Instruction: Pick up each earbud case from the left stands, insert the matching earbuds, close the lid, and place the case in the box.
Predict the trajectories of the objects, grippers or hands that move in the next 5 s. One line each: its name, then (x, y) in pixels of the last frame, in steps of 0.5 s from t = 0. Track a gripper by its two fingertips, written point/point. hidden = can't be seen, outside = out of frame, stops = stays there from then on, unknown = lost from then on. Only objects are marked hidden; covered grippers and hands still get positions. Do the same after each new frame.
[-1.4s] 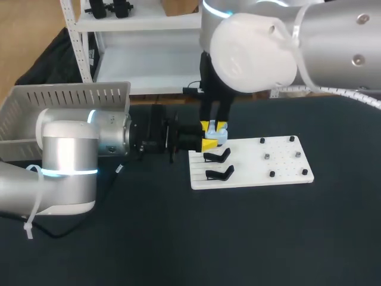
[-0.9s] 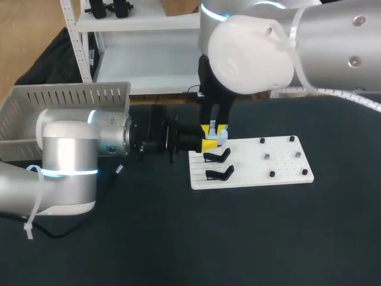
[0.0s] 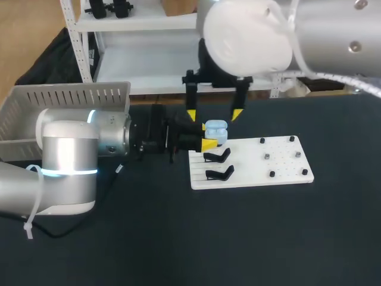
robot's right gripper: (197, 119)/(230, 118) (219, 116)/(257, 118) (216, 125)/(254, 128) (221, 106)/(260, 110) (223, 118)/(259, 123) (220, 121)/(257, 125) (220, 111)/(257, 116) (225, 110)/(262, 114) (224, 119)/(261, 123) (219, 126)/(256, 131) (220, 111)/(257, 116)

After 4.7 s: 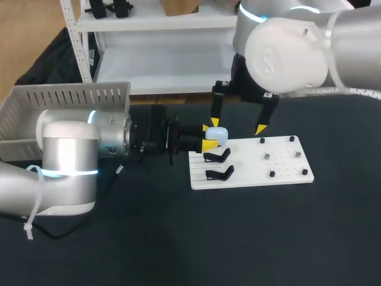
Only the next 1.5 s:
light blue earbud case: (216, 136) (209, 130) (166, 103) (115, 93)
robot's left gripper: (217, 134)/(217, 141) (214, 130)/(215, 137) (166, 100)/(167, 107) (103, 91)/(108, 97)
robot's right gripper: (219, 127)/(256, 132) (224, 104)/(262, 108) (236, 105)/(274, 111) (235, 105)/(274, 111)

